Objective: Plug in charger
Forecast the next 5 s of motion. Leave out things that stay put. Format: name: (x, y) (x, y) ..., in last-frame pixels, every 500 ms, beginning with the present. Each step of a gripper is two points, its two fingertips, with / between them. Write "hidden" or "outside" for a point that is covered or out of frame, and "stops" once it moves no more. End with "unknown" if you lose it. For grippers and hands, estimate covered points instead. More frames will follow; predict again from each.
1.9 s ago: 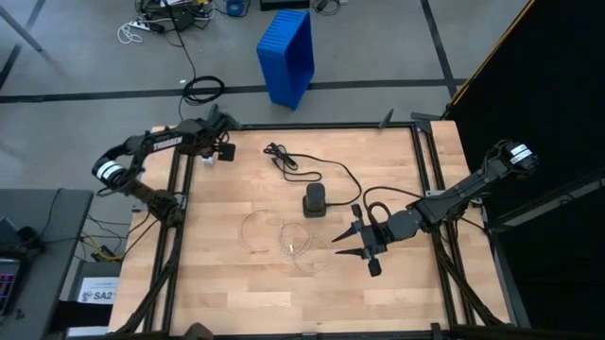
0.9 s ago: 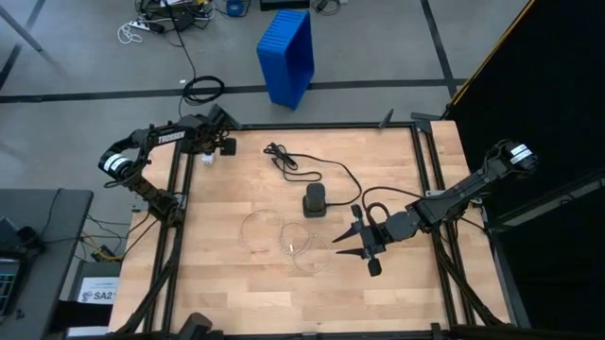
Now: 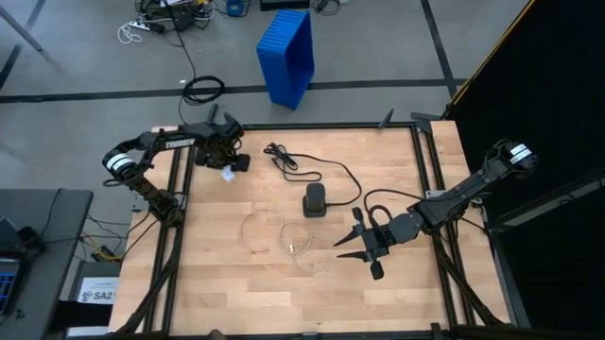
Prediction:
robot's left gripper: (223, 168)/(234, 170) (228, 168)/(238, 171) (216, 171)/(227, 175) (234, 177)/(244, 179) (231, 188)/(240, 187) (228, 186)/(239, 184) (219, 182)/(235, 178) (225, 185)/(240, 182) (220, 169)/(235, 170) (226, 167)/(240, 167) (229, 176)/(242, 178)
robot's right gripper: (337, 255)/(334, 247) (337, 257)/(335, 249) (337, 257)/(335, 248) (342, 265)/(338, 256) (346, 271)/(342, 262) stops

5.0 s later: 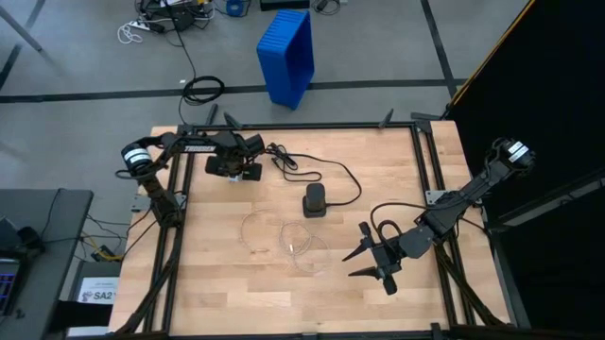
white charger block: (233, 175) (262, 168) (288, 179) (301, 207) (304, 222) (307, 237) (307, 244) (309, 253) (309, 253) (300, 241) (316, 241)
robot's left gripper: (229, 176)/(242, 178) (251, 161)/(259, 163) (292, 181)/(297, 188) (310, 212)/(312, 222) (314, 222)/(314, 233) (314, 225)/(314, 236) (314, 239)/(311, 250) (320, 247)/(315, 258) (320, 244)/(316, 255) (306, 235)/(303, 247) (323, 233)/(320, 244)
robot's right gripper: (348, 274)/(343, 262) (346, 267)/(342, 255) (339, 248)/(339, 236) (319, 229)/(321, 215) (308, 233)/(309, 215) (308, 238)/(307, 223) (313, 254)/(307, 236) (318, 254)/(308, 238) (318, 253)/(308, 237) (316, 248)/(305, 231) (317, 248)/(305, 230)

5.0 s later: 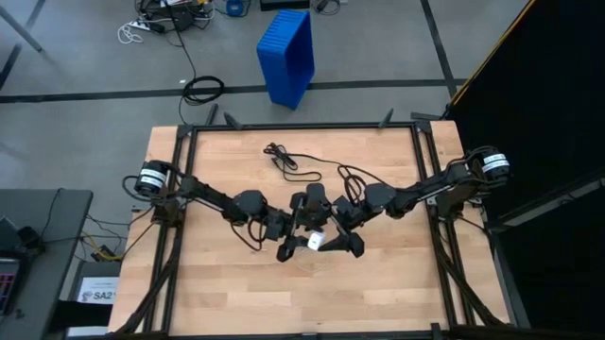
white charger block: (316, 241) (315, 242) (315, 244) (314, 245) (314, 246) (321, 245) (327, 244) (329, 244) (328, 244) (328, 244) (332, 241)
robot's left gripper: (323, 233)/(320, 244) (323, 235)/(320, 246) (323, 237)/(319, 248) (319, 232)/(313, 248) (300, 225)/(295, 240) (290, 233)/(288, 245) (272, 242)/(271, 251) (264, 246)/(265, 254) (264, 245)/(265, 253) (270, 241)/(270, 241) (283, 229)/(283, 229)
robot's right gripper: (317, 248)/(305, 230) (320, 252)/(310, 238) (317, 249)/(313, 243) (316, 248)/(312, 243) (317, 249)/(313, 244) (330, 250)/(329, 244) (331, 249)/(330, 243) (331, 248)/(330, 242) (330, 247)/(330, 241) (328, 252)/(327, 246) (326, 247)/(326, 241)

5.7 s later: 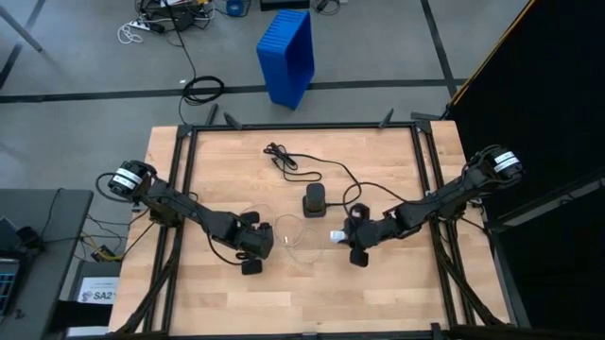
white charger block: (337, 236) (348, 232) (350, 240) (351, 238) (351, 238) hidden hidden hidden hidden hidden hidden
white charging cable: (282, 234) (282, 234) (282, 234) (282, 234) (282, 234) (282, 234) (282, 234) (282, 234) (282, 237) (281, 244) (277, 246)
robot's left gripper: (262, 245)/(262, 248) (263, 244)/(263, 251) (263, 243)/(263, 251) (263, 243)/(263, 251) (269, 242)/(269, 250) (280, 242)/(279, 250) (283, 241)/(282, 249) (283, 237)/(283, 243) (275, 232)/(275, 234) (277, 230)/(277, 232) (261, 227)/(261, 230)
robot's right gripper: (339, 240)/(340, 234) (348, 237)/(349, 232) (350, 247)/(351, 238) (356, 242)/(358, 230) (332, 253)/(330, 238) (299, 268)/(297, 254) (302, 266)/(301, 254) (306, 262)/(306, 261) (312, 277)/(312, 277) (308, 287)/(308, 287) (306, 286)/(306, 286)

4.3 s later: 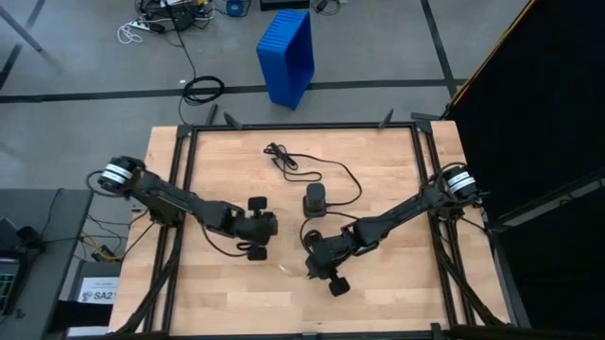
robot's left gripper: (274, 228)/(274, 230) (274, 234)/(274, 236) (257, 221)/(257, 231) (273, 223)/(274, 238) (285, 221)/(286, 237) (288, 230)/(286, 246) (286, 234)/(284, 250) (288, 234)/(287, 249) (292, 232)/(292, 244) (292, 236)/(291, 243) (294, 237)/(294, 244)
robot's right gripper: (309, 279)/(309, 279) (307, 287)/(307, 287) (306, 282)/(306, 282) (307, 278)/(307, 278) (319, 267)/(319, 267) (318, 258)/(318, 258) (314, 249)/(314, 249) (312, 244)/(312, 244) stops

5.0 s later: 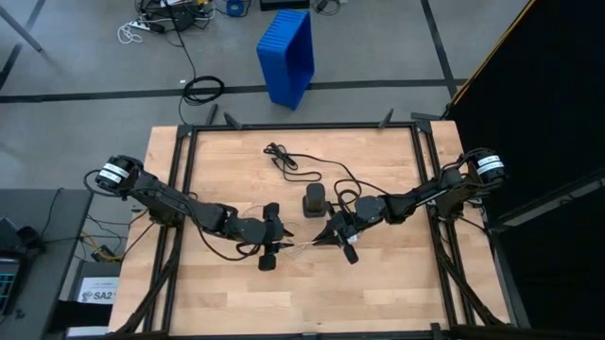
white charging cable: (279, 231) (279, 231) (280, 233) (288, 235) (294, 234) (291, 220) (262, 156) (274, 173) (290, 188) (306, 204) (309, 205)
robot's left gripper: (294, 237)/(294, 244) (295, 238)/(294, 243) (289, 259)/(289, 259) (297, 255)/(297, 255) (288, 230)/(288, 230) (281, 201)/(281, 201) (247, 141)/(247, 141) (267, 160)/(267, 160) (301, 189)/(301, 189) (315, 211)/(315, 211) (317, 215)/(317, 215)
robot's right gripper: (312, 244)/(312, 244) (313, 244)/(313, 244) (313, 245)/(313, 244) (325, 248)/(321, 241) (327, 250)/(323, 242) (321, 247)/(318, 236) (321, 247)/(318, 236) (319, 240)/(317, 229) (314, 218)/(314, 207) (313, 216)/(312, 205) (314, 223)/(312, 212)

